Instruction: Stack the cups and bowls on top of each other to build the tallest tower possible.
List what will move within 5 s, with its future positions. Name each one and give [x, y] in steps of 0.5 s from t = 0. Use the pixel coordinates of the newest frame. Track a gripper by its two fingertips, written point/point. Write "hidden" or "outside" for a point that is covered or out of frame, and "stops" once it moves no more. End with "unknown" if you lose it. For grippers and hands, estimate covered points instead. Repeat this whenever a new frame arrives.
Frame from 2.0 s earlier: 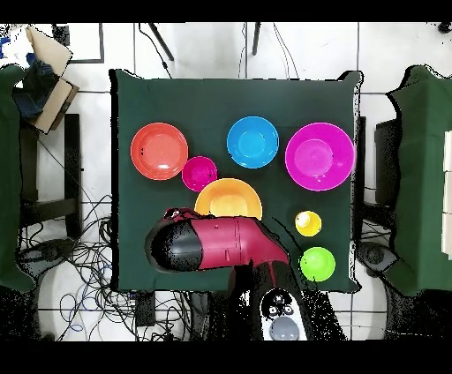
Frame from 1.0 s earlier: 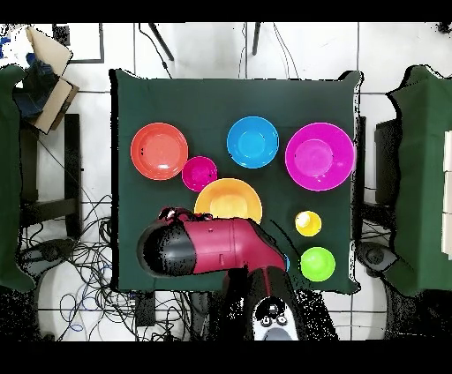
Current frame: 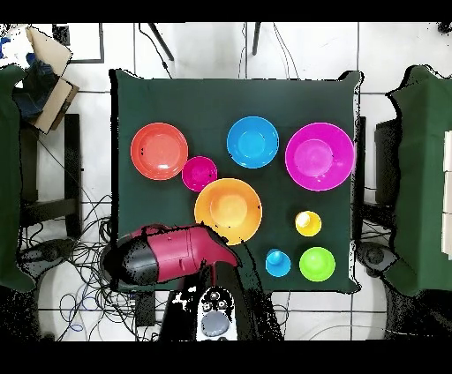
gripper: [165, 226]/[180, 228] [175, 229]/[190, 230] [180, 229]/[194, 231] [182, 233]/[195, 235] [182, 234]/[196, 235] [178, 235]/[192, 237] [177, 234]/[191, 236] [175, 229]/[189, 231] [179, 222]/[193, 225] [181, 222]/[195, 224] [182, 219]/[195, 221]

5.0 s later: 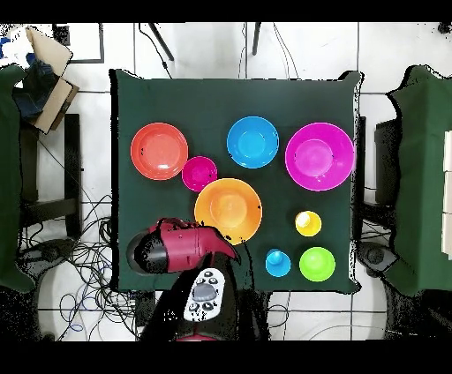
gripper: [182, 219]/[195, 221] [179, 221]/[192, 223] [180, 219]/[194, 221] [181, 207]/[195, 209] [178, 208]/[192, 210] [179, 218]/[193, 221] [179, 220]/[193, 223] [180, 223]/[194, 225] [185, 227]/[198, 229] [186, 230]/[199, 231] [183, 221]/[196, 223]

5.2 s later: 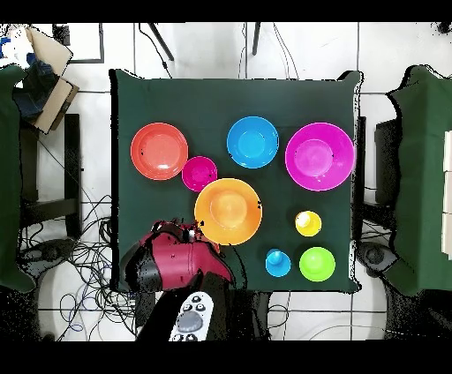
gripper: [180, 217]/[194, 219] [167, 220]/[182, 222] [160, 230]/[175, 231] [174, 238]/[188, 240] [173, 236]/[186, 238] [175, 240]/[189, 241] [182, 245]/[195, 246] [183, 249]/[195, 249] [179, 248]/[191, 250] [172, 249]/[185, 251] [188, 238]/[201, 242]

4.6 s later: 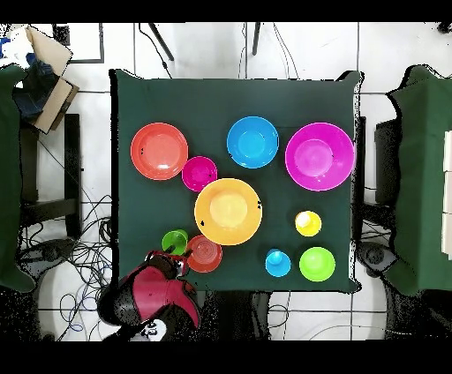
green plastic cup: [175, 243] [175, 243] [175, 243] [175, 243] [175, 243] [175, 243] [175, 243] [175, 243] [179, 237] [182, 230] [181, 223]
gripper: [175, 246]/[187, 248] [191, 238]/[204, 241] [188, 239]/[201, 242] [180, 241]/[193, 243] [186, 236]/[199, 239] [183, 235]/[195, 238] [184, 235]/[196, 237] [185, 236]/[197, 238] [190, 236]/[191, 236] [194, 230]/[194, 230] [192, 222]/[192, 222]

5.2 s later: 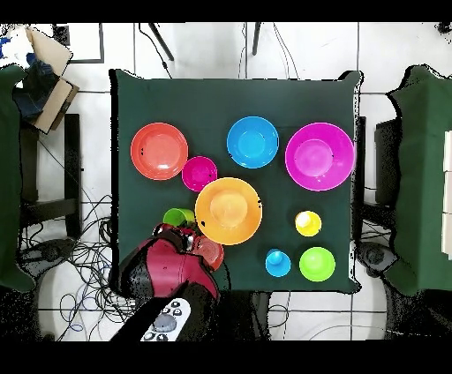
green plastic cup: [179, 220] [167, 227] [164, 228] [174, 225] [185, 225] [192, 227] [203, 227] [203, 222] [199, 204] [203, 195] [209, 191]
gripper: [190, 220]/[190, 220] [180, 225]/[180, 225] [178, 230]/[178, 230] [190, 226]/[190, 226] [200, 227]/[200, 227] [201, 230]/[201, 230] [218, 227]/[218, 227] [216, 223]/[216, 223] [212, 203]/[212, 203] [217, 195]/[217, 195] [227, 190]/[227, 190]

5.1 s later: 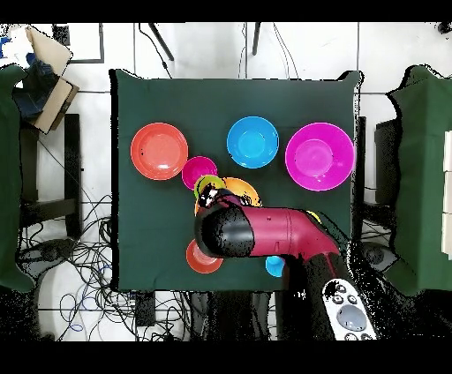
green plastic cup: [210, 191] [203, 189] [209, 187] [219, 187] [223, 188] [219, 188] hidden hidden hidden hidden hidden
gripper: [226, 189]/[226, 189] [217, 187]/[217, 187] [225, 186]/[225, 186] [238, 186]/[238, 186] [239, 186]/[239, 186] [235, 186]/[235, 186] [228, 185]/[244, 188] [226, 185]/[241, 188] [220, 184]/[236, 187] [209, 184]/[225, 186] [209, 182]/[225, 184]

